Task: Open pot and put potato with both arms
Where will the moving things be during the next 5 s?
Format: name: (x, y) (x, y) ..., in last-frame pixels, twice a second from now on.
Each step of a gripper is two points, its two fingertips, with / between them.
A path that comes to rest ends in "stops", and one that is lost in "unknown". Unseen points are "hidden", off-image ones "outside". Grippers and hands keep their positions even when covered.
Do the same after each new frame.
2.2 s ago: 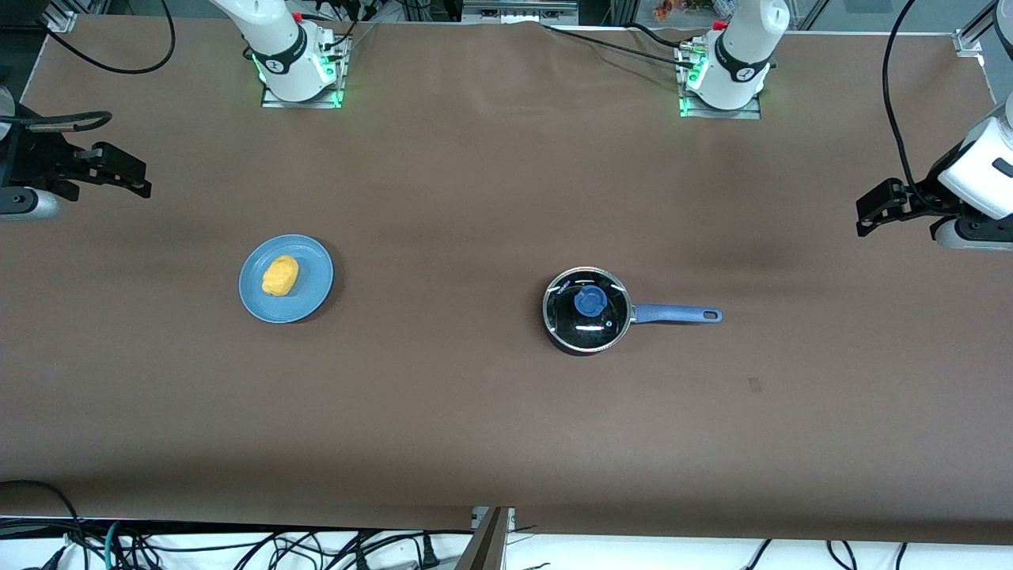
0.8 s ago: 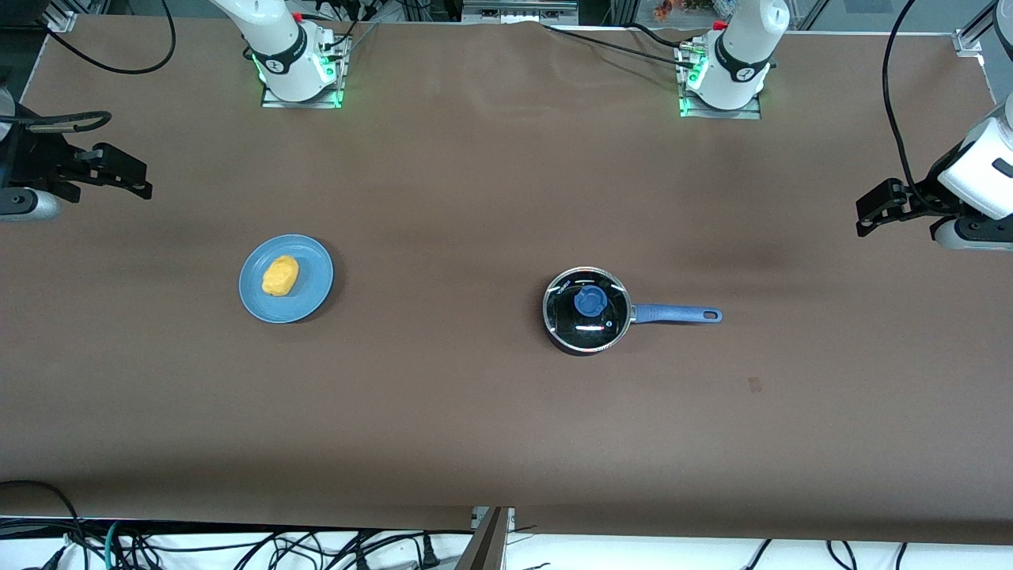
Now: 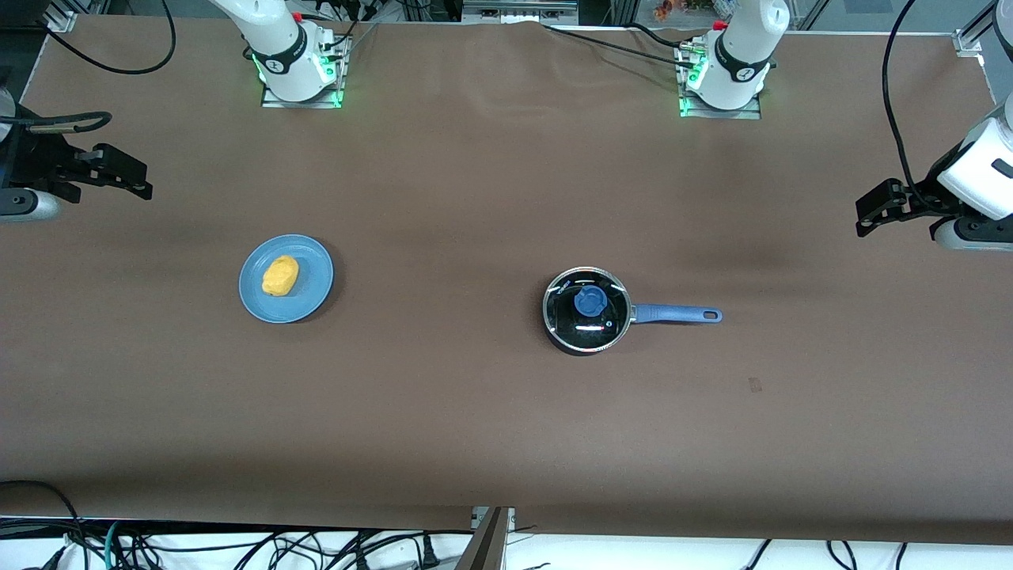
robot's left gripper: (861, 230)/(929, 233) (861, 230)/(929, 233) (861, 230)/(929, 233) (860, 230)/(929, 233) (860, 230)/(929, 233) (860, 230)/(929, 233) (860, 230)/(929, 233) (797, 250)/(858, 257) (757, 257)/(810, 265) (652, 255)/(699, 258) (576, 266)/(622, 265)
robot's right gripper: (82, 196)/(147, 193) (73, 196)/(138, 194) (73, 196)/(138, 194) (73, 196)/(138, 194) (74, 197)/(139, 195) (73, 198)/(138, 196) (69, 198)/(135, 197) (70, 198)/(136, 197) (71, 198)/(137, 197) (84, 208)/(149, 206) (99, 220)/(161, 218)

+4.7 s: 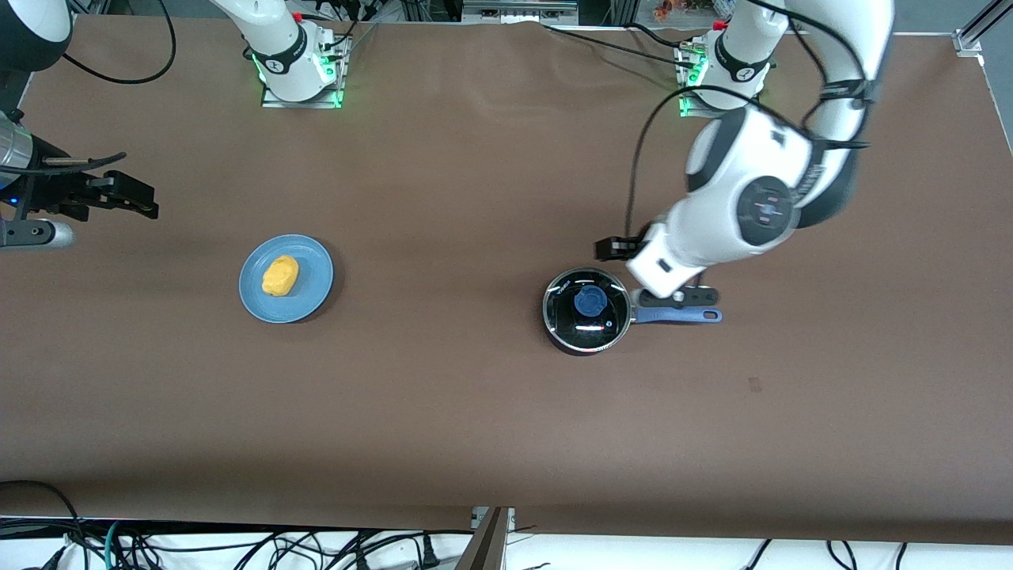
robot's left gripper: (603, 255)/(650, 255) (572, 276)/(618, 276) (565, 287)/(610, 288) (570, 291)/(610, 292) (577, 292)/(599, 292) (579, 292)/(596, 293) (569, 298)/(604, 298) (574, 306)/(610, 309) (574, 309)/(612, 312) stops
robot's right gripper: (89, 214)/(153, 212) (115, 228)/(175, 225) (152, 255)/(206, 259) (208, 266)/(254, 276) (246, 271)/(286, 284) (256, 272)/(293, 285) (260, 272)/(297, 285) (262, 274)/(298, 286) (267, 276)/(296, 286) stops

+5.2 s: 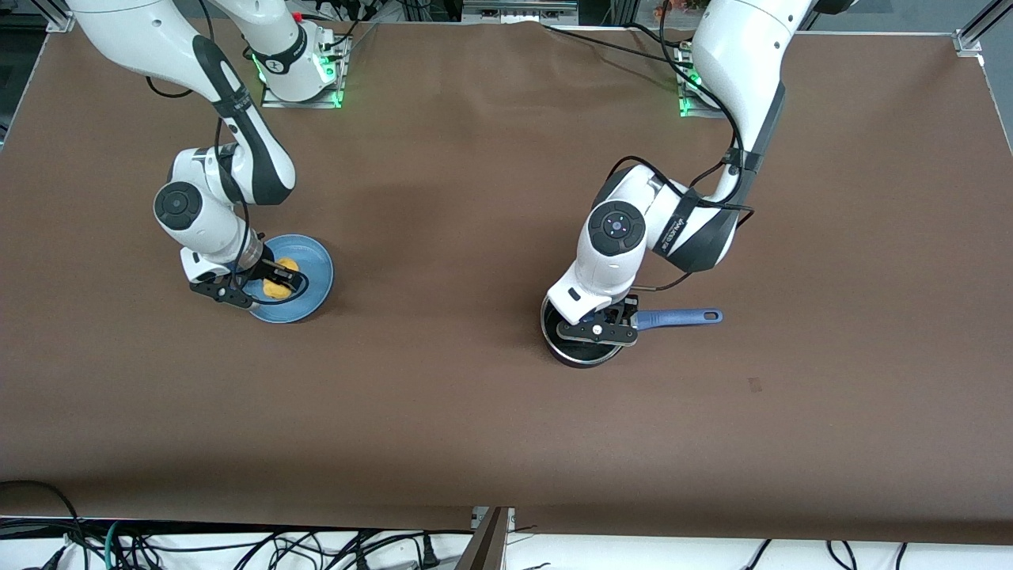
yellow potato: (280, 277) (311, 282) (343, 286) (396, 287) (504, 283) (540, 298) (559, 306) (577, 314) (590, 321) (584, 324) (581, 323)
glass lid with blue knob: (584, 321) (619, 303) (654, 284) (702, 271) (782, 282) (799, 298) (799, 307) (799, 315) stops
robot's left gripper: (577, 313)/(606, 316) (577, 309)/(606, 312) (608, 270)/(641, 275) (704, 261)/(738, 267) (786, 271)/(818, 278) (794, 300)/(823, 308) (800, 315)/(849, 329) (800, 271)/(859, 282) (825, 234)/(894, 246) (831, 228)/(896, 236) (852, 224)/(918, 225)
robot's right gripper: (268, 280)/(293, 288) (267, 286)/(293, 294) (289, 292)/(317, 300) (385, 288)/(411, 299) (497, 282)/(523, 294) (541, 293)/(565, 305) (566, 295)/(590, 305) (560, 296)/(596, 310) (494, 307)/(539, 315) (385, 297)/(438, 296) (244, 278)/(306, 278)

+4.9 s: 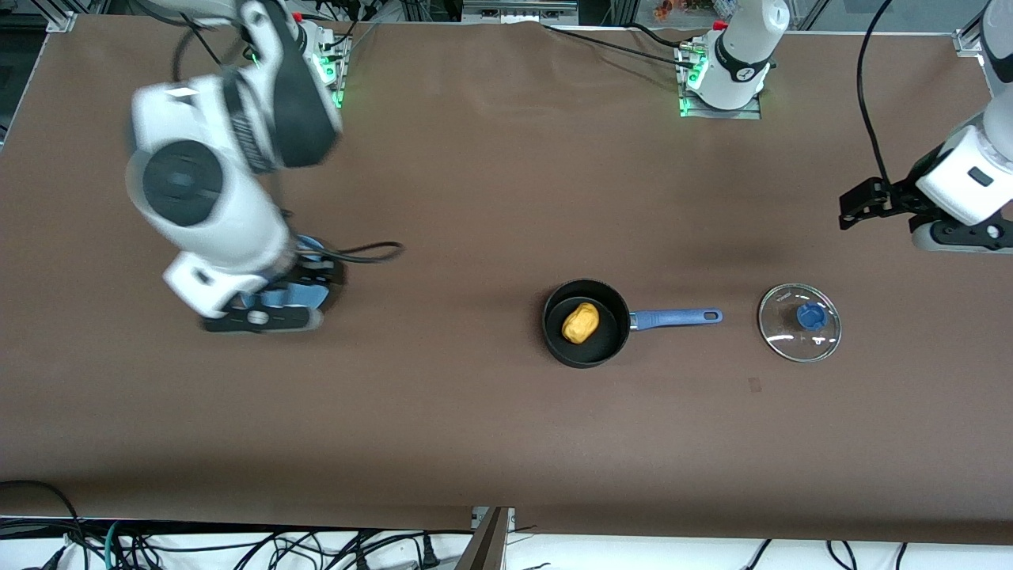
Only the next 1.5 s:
robot's left gripper: (845, 223)/(911, 225) (878, 223)/(945, 226) stops
robot's right gripper: (262, 284)/(323, 283) (163, 221)/(226, 226) (78, 164)/(145, 170) (97, 165)/(163, 165)

